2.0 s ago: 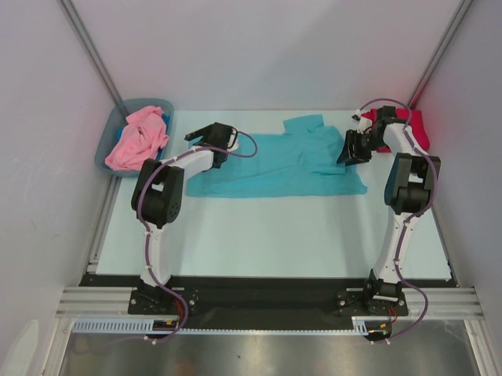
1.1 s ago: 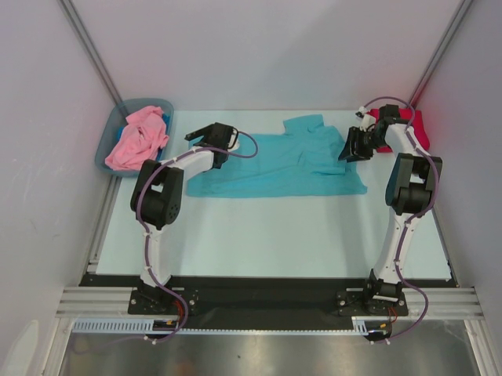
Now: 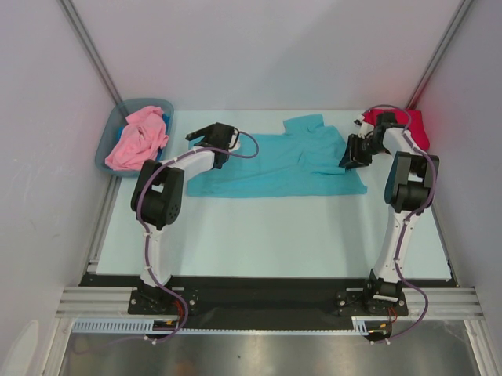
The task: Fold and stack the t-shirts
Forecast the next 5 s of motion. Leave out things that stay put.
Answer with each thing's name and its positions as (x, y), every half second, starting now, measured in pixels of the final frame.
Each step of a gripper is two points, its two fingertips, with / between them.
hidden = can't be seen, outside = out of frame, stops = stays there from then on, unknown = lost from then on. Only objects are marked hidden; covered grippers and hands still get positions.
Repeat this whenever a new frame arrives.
robot's right gripper: (340, 166)/(346, 167) (339, 159)/(340, 159) (337, 159)/(337, 159) (339, 151)/(339, 151) (339, 142)/(339, 142) (337, 145)/(337, 145) (333, 136)/(333, 136) (331, 140)/(331, 140) (329, 143)/(336, 139) (309, 142)/(315, 138) (304, 150)/(309, 146)

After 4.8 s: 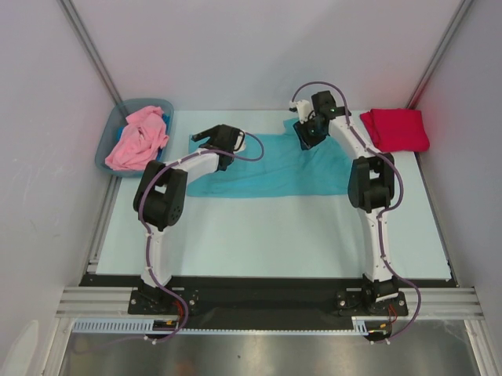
robot's right gripper: (302, 149)/(308, 145) (302, 156)/(308, 152) (299, 157)/(305, 153) (301, 156)/(301, 156) (300, 155)/(300, 155) (298, 152)/(298, 152) (294, 150)/(294, 150) (291, 154)/(295, 151) (297, 147)/(304, 142) (323, 136)/(331, 132) (327, 143)/(335, 139)

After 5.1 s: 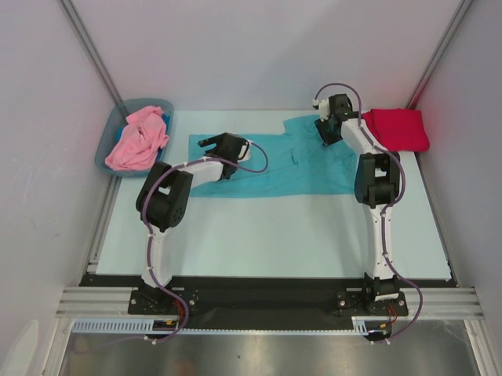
robot's left gripper: (201, 144)/(208, 166) (204, 144)/(210, 165) (204, 143)/(210, 164) (203, 142)/(209, 163) (202, 144)/(208, 165) (200, 145)/(206, 166) (195, 151)/(201, 172) (181, 149)/(188, 169) (180, 147)/(186, 166) stops
robot's right gripper: (326, 144)/(333, 141) (327, 149)/(330, 148) (330, 147)/(330, 147) (336, 146)/(336, 146) (335, 142)/(341, 138) (338, 171)/(338, 171) (349, 179)/(349, 179) (347, 187)/(347, 187) (347, 192)/(347, 192) stops

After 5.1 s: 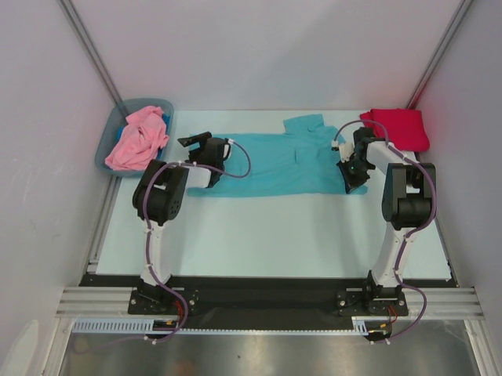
teal t-shirt: (281, 161) (281, 161) (281, 161) (281, 162) (282, 162) (282, 163) (283, 164) (285, 166) (286, 169) (288, 174) (288, 180)
robot's left gripper: (180, 140)/(186, 159) (198, 136)/(207, 157) (198, 156)/(206, 178) (193, 159)/(201, 181) (193, 162)/(199, 185) (191, 163)/(197, 186) (190, 168)/(194, 191) (189, 171)/(192, 195) (190, 178)/(191, 202) (192, 185)/(191, 209) (193, 194)/(191, 218)
robot's right gripper: (347, 192)/(347, 192) (340, 173)/(340, 173) (341, 178)/(341, 178) (343, 183)/(343, 183) (344, 185)/(344, 185) (351, 190)/(351, 190) (353, 192)/(353, 192) (355, 195)/(355, 195) (358, 203)/(358, 203) (360, 208)/(360, 208) (361, 215)/(361, 215)

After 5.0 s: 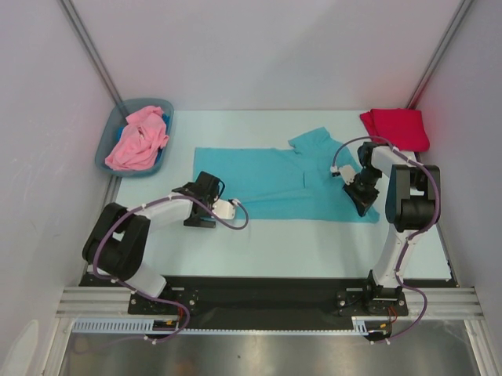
robot's left gripper: (193, 194)/(191, 219) (192, 200)/(189, 225) (167, 160)/(172, 185) (181, 156)/(186, 181) (194, 168)/(197, 193) (203, 179)/(205, 203) (203, 182)/(207, 205) (200, 180)/(205, 202) (198, 174)/(203, 197) (189, 172)/(196, 195) (203, 156)/(211, 179)
robot's right gripper: (361, 215)/(361, 215) (363, 221)/(363, 221) (365, 171)/(367, 169) (352, 163)/(352, 163) (346, 187)/(346, 187) (339, 195)/(339, 195) stops

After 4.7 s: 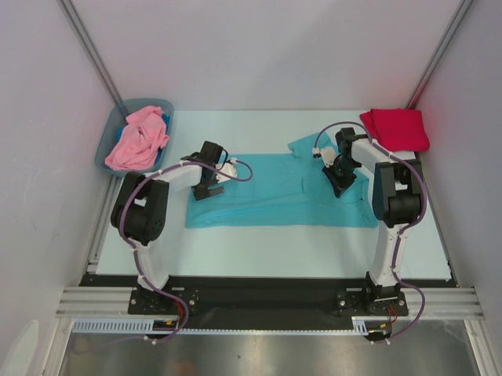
robot's left gripper: (189, 171)/(196, 193) (225, 160)/(230, 184) (247, 176)/(248, 198) (264, 182)/(263, 205) (262, 179)/(263, 202) (265, 167)/(267, 190) (261, 175)/(263, 199) (260, 177)/(261, 201) (258, 165)/(261, 188) (244, 168)/(246, 192) (226, 163)/(228, 188)

